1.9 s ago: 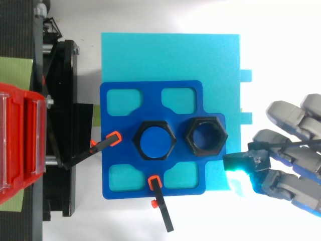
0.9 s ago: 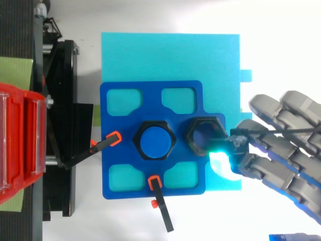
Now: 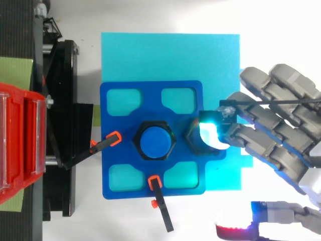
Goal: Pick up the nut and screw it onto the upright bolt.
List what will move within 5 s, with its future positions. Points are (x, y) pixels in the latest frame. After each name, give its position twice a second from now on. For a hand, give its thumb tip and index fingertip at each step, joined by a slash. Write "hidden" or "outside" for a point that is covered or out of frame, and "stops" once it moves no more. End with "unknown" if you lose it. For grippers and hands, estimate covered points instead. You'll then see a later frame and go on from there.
black hex nut: (206, 136) (206, 136) (206, 136) (206, 136) (206, 137) (207, 139) (213, 145) (216, 151) (224, 160) (206, 163) (169, 159)
five-fingered robot hand: (227, 217)/(210, 136) (225, 207)/(203, 126) (222, 192)/(204, 113) (216, 184)/(198, 111) (212, 182)/(195, 111) (209, 179)/(194, 113) (210, 175)/(200, 119) (212, 181)/(203, 124) (224, 196)/(209, 130) (210, 205)/(185, 129) (176, 203)/(143, 124)

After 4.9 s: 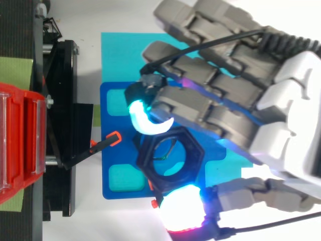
black hex nut: (171, 160) (164, 155) (158, 151) (153, 147) (153, 146) (154, 150) (155, 147) (156, 142) stops
five-fingered robot hand: (178, 204)/(144, 125) (170, 196)/(138, 123) (162, 188)/(131, 121) (157, 182)/(127, 119) (159, 181)/(130, 118) (162, 185)/(128, 122) (164, 181)/(128, 120) (166, 176)/(132, 113) (167, 172)/(136, 107) (169, 171)/(139, 104) (171, 171)/(141, 103)

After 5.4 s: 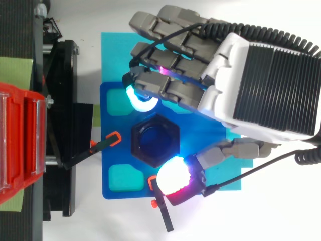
five-fingered robot hand: (171, 173)/(139, 104) (167, 177)/(124, 109) (160, 197)/(107, 116) (156, 220)/(107, 136) (159, 221)/(117, 143) (162, 202)/(126, 133) (164, 180)/(140, 123) (167, 163)/(149, 113) (167, 159)/(130, 93) (160, 189)/(100, 108) (162, 215)/(100, 139)

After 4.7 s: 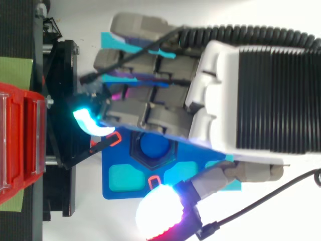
five-fingered robot hand: (156, 209)/(89, 126) (166, 219)/(107, 148) (169, 201)/(117, 135) (172, 184)/(126, 124) (174, 176)/(137, 124) (174, 174)/(133, 117) (170, 181)/(112, 113) (172, 198)/(116, 135) (174, 192)/(127, 134) (178, 172)/(147, 119) (180, 163)/(158, 112)

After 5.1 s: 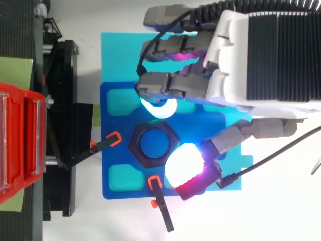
five-fingered robot hand: (181, 163)/(159, 112) (174, 173)/(120, 101) (168, 194)/(105, 123) (168, 194)/(111, 125) (172, 193)/(121, 128) (174, 188)/(134, 127) (176, 170)/(145, 118) (179, 157)/(161, 113) (178, 150)/(160, 103) (170, 176)/(130, 117) (159, 204)/(107, 140)

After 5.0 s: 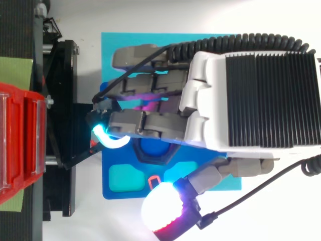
five-fingered robot hand: (159, 204)/(107, 140) (158, 204)/(94, 140) (161, 206)/(98, 145) (164, 205)/(103, 145) (166, 202)/(108, 144) (167, 195)/(117, 140) (171, 182)/(126, 129) (175, 167)/(143, 117) (178, 156)/(142, 105) (171, 160)/(113, 99) (164, 189)/(95, 121)

